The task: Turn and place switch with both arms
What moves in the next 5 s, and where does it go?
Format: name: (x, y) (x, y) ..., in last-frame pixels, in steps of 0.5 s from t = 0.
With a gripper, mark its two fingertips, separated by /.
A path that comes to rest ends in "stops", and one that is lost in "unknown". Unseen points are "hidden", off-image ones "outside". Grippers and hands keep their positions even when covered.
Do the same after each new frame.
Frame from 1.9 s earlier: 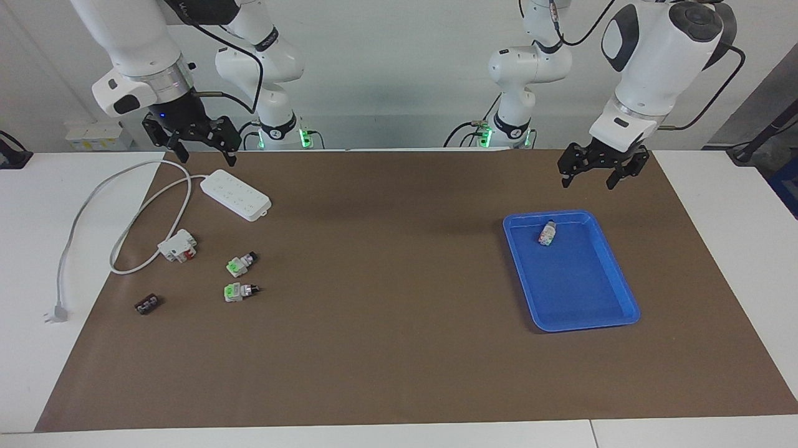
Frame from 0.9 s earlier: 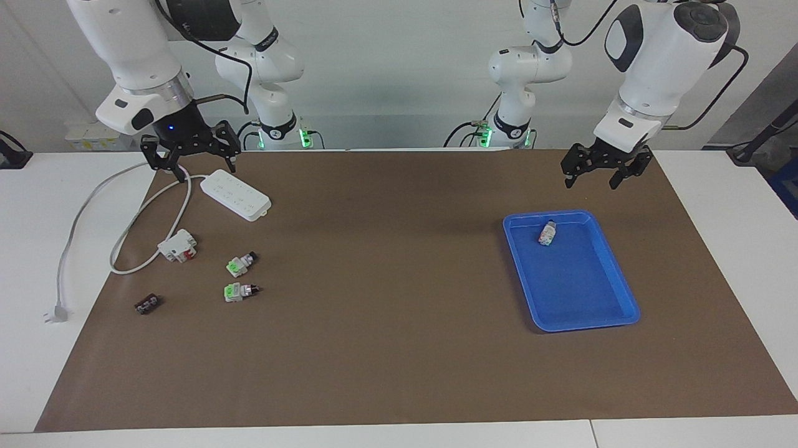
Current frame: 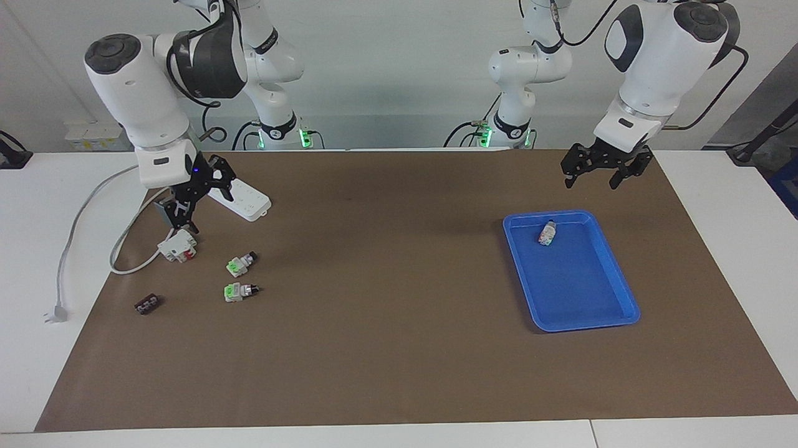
green and grey rotary switch with black knob: (241, 291) (241, 291) (241, 291) (241, 291) (241, 291) (241, 291) (253, 283) (274, 270) (325, 233) (374, 199) (383, 192)
robot's left gripper: (570, 185)/(612, 185) (570, 185)/(612, 185) (571, 185)/(612, 185) (571, 185)/(612, 185) (571, 185)/(612, 185) (571, 185)/(612, 185) (571, 185)/(612, 185) (571, 185)/(612, 185) (571, 185)/(612, 185) (566, 185)/(607, 186) (524, 177)/(565, 183)
robot's right gripper: (198, 241)/(224, 210) (211, 281)/(217, 247) (222, 304)/(216, 273) (228, 313)/(219, 285) (236, 311)/(229, 284) (236, 306)/(233, 292) (242, 301)/(240, 287) (287, 277)/(286, 263) (334, 241)/(334, 228) (365, 217)/(365, 203) (379, 204)/(379, 191)

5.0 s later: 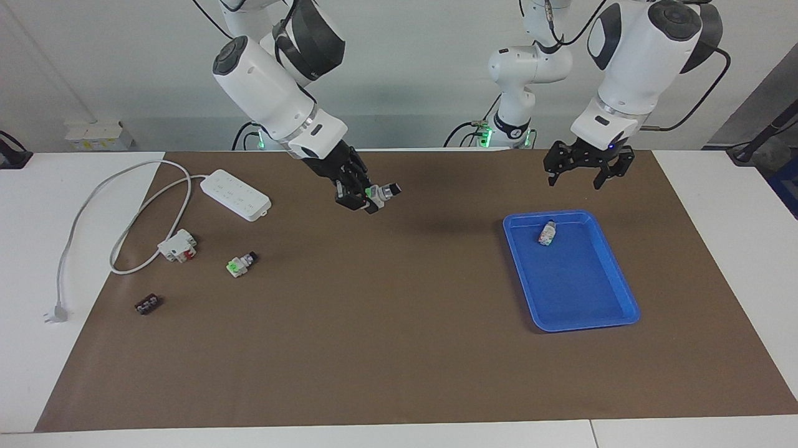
robot's left gripper: (529, 178)/(570, 183) (480, 165)/(512, 171) (467, 172)/(481, 168) (440, 172)/(445, 165) (426, 174)/(427, 168) (415, 175)/(415, 170) (408, 178)/(408, 173) (404, 180)/(405, 175) (407, 182)/(407, 178) stops

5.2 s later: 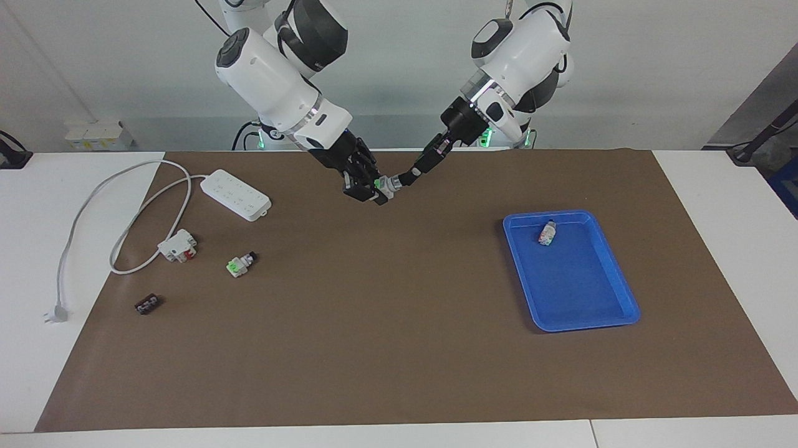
green and grey rotary switch with black knob: (391, 184) (391, 184) (391, 184) (391, 183) (388, 181) (388, 179) (388, 176) (386, 176) (395, 183) (441, 202) (514, 220)
robot's left gripper: (407, 183)/(407, 181) (406, 183)/(407, 182) (405, 183)/(407, 183) (403, 181)/(406, 182) (399, 177)/(403, 179) (398, 175)/(401, 177) (398, 170)/(402, 173) (398, 169)/(402, 172) (401, 165)/(404, 168) (450, 187)/(453, 190) (527, 206)/(531, 208)
robot's right gripper: (384, 202)/(384, 188) (384, 202)/(384, 188) (384, 202)/(384, 189) (384, 202)/(384, 188) (381, 199)/(381, 186) (381, 198)/(381, 184) (382, 193)/(381, 180) (382, 193)/(381, 179) (368, 207)/(367, 178) (336, 220)/(340, 190) (269, 233)/(287, 201)

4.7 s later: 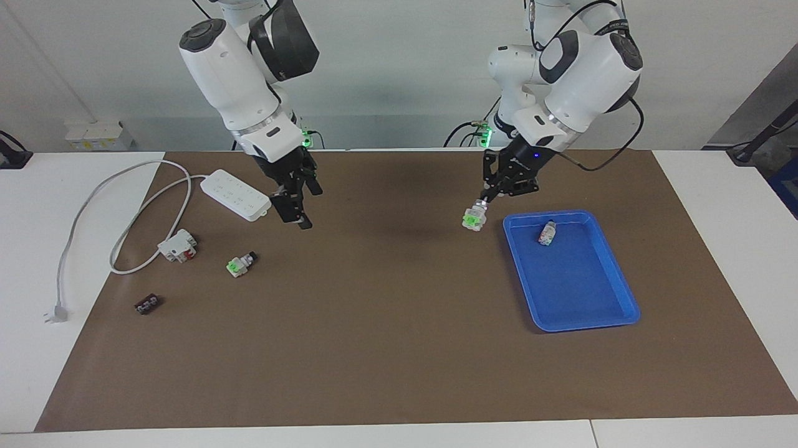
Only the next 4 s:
green and grey rotary switch with black knob: (475, 215) (553, 224) (578, 223) (576, 236) (570, 240) (565, 239) stops
robot's left gripper: (495, 200)/(499, 202) (554, 206)/(558, 207) (585, 212)/(589, 213) (583, 222)/(587, 224) (577, 226)/(582, 229) (562, 220)/(590, 233) (541, 220)/(575, 232) (550, 216)/(586, 223) (567, 186)/(606, 193)
robot's right gripper: (302, 227)/(313, 196) (251, 233)/(281, 203) (227, 213)/(273, 196) (199, 190)/(246, 187) (180, 166)/(227, 167) stops

